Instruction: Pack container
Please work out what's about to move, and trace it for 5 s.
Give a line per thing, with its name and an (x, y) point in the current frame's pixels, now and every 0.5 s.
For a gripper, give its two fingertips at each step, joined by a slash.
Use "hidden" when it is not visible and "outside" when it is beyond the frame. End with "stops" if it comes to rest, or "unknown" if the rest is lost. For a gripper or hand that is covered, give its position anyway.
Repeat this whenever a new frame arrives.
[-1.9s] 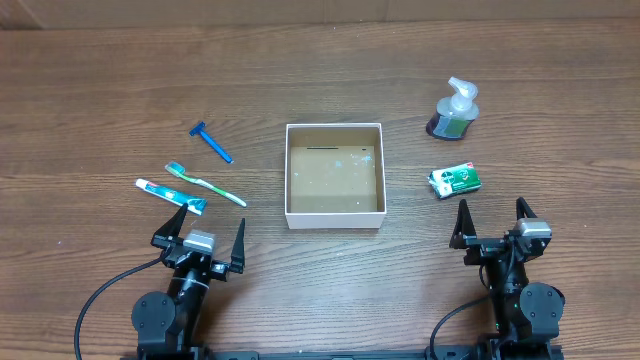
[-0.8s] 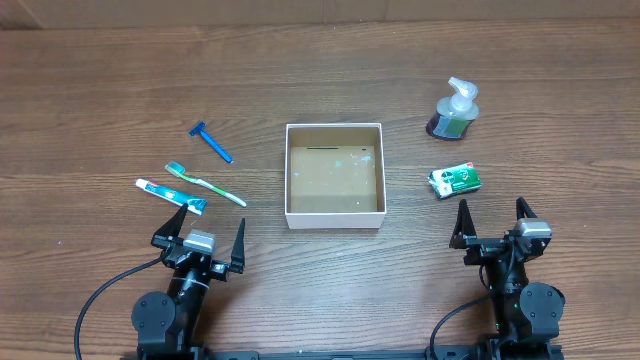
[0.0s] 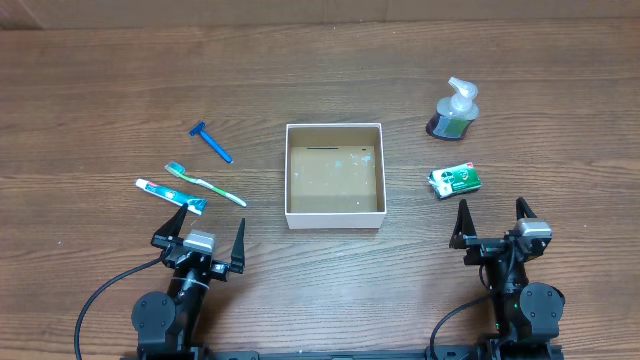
clear soap pump bottle: (454, 113) (454, 113) (454, 113) (454, 113) (454, 113) (454, 113) (443, 105) (427, 104) stops
robot's right gripper: (462, 201)/(515, 200) (444, 210)/(491, 205) (441, 153)/(489, 152) (443, 100)/(493, 98) (436, 98)/(484, 94) (436, 100)/(477, 97) (454, 96)/(463, 96) (453, 96)/(464, 95) (418, 110)/(453, 108) (403, 80)/(442, 81) (413, 73)/(453, 78)

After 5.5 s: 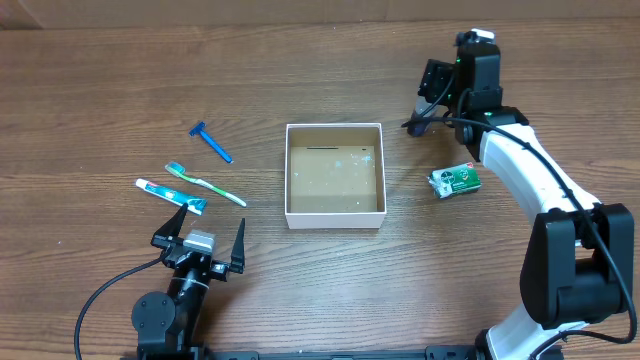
clear soap pump bottle: (427, 104) (428, 106) (422, 112) (431, 120) (398, 109) (345, 146) (315, 147) (305, 145) stops
robot's right gripper: (431, 68)/(466, 75) (435, 69)/(460, 73) (436, 73)/(445, 75) (440, 72)/(450, 73) (390, 64)/(402, 61) (313, 113)/(322, 107) (293, 107)/(301, 100) (285, 109)/(293, 103) (279, 113)/(287, 106) (274, 119)/(288, 107) (269, 121)/(291, 104)

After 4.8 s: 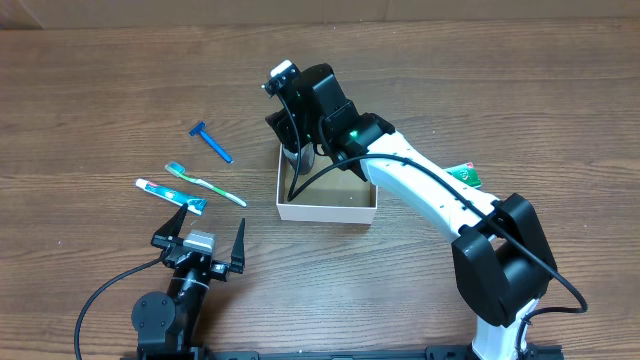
green wrapped soap bar: (455, 180) (455, 180) (455, 180) (455, 180) (455, 180) (455, 180) (454, 180) (446, 176) (433, 169) stops
robot's right gripper: (270, 121)/(290, 105) (267, 114)/(291, 95) (289, 112)/(315, 94) (424, 89)/(468, 104) (459, 123)/(498, 154) (451, 155)/(486, 187) (445, 168)/(475, 199) (431, 162)/(456, 186) (422, 163)/(444, 181) (423, 165)/(451, 172) (425, 165)/(455, 170)

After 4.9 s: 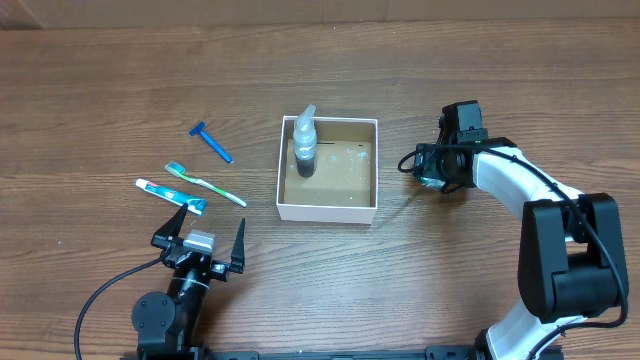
green wrapped soap bar: (435, 166) (422, 157) (404, 145) (386, 132) (370, 138) (355, 150) (340, 162) stops
robot's right gripper: (421, 164)/(455, 169) (431, 164)/(454, 171) (437, 148)/(459, 155) (385, 126)/(408, 129) (341, 152)/(363, 151) (338, 157)/(359, 158) (333, 152)/(358, 152) (334, 158)/(362, 158) (378, 122)/(419, 126) (484, 113)/(532, 138) (483, 113)/(532, 137)

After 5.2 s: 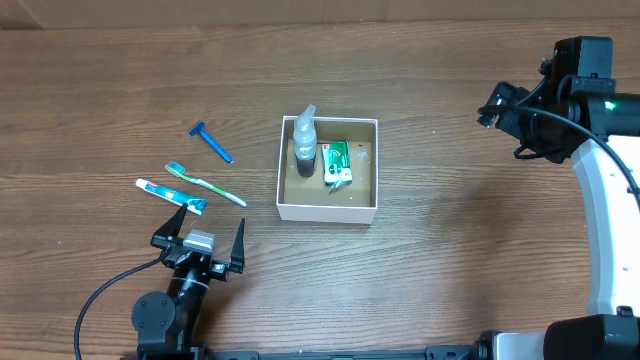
blue toothpaste tube: (172, 196) (172, 196) (172, 196) hidden hidden (172, 196) (172, 196) (175, 196) (177, 197) (180, 197) (172, 180)
robot's left gripper: (188, 205)/(241, 219) (194, 207)/(244, 218) (189, 206)/(239, 210) (194, 215)/(243, 210) (215, 202)/(256, 189) (156, 207)/(197, 180) (152, 216)/(188, 189) (156, 210)/(185, 183) (171, 203)/(180, 193) (187, 202)/(190, 199) (179, 186)/(180, 185)

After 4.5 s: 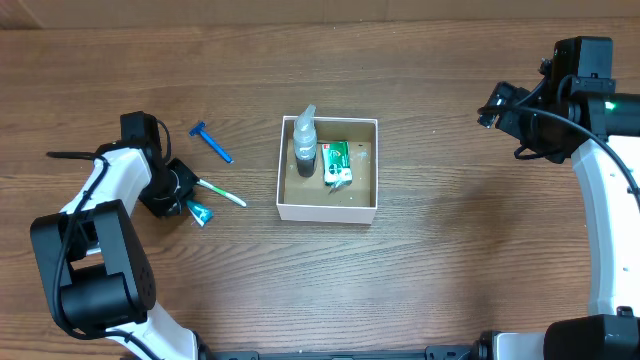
blue toothpaste tube: (180, 197) (172, 180) (175, 143) (281, 130) (324, 152) (324, 179) (324, 200) stops
robot's left gripper: (187, 202)/(190, 199) (179, 186)/(180, 185) (185, 143)/(186, 143) (284, 128)/(287, 129) (323, 151)/(327, 155) (316, 164)/(328, 176) (294, 124)/(324, 142) (161, 157)/(207, 134) (196, 203)/(224, 173) (198, 204)/(222, 171) (198, 198)/(220, 169)

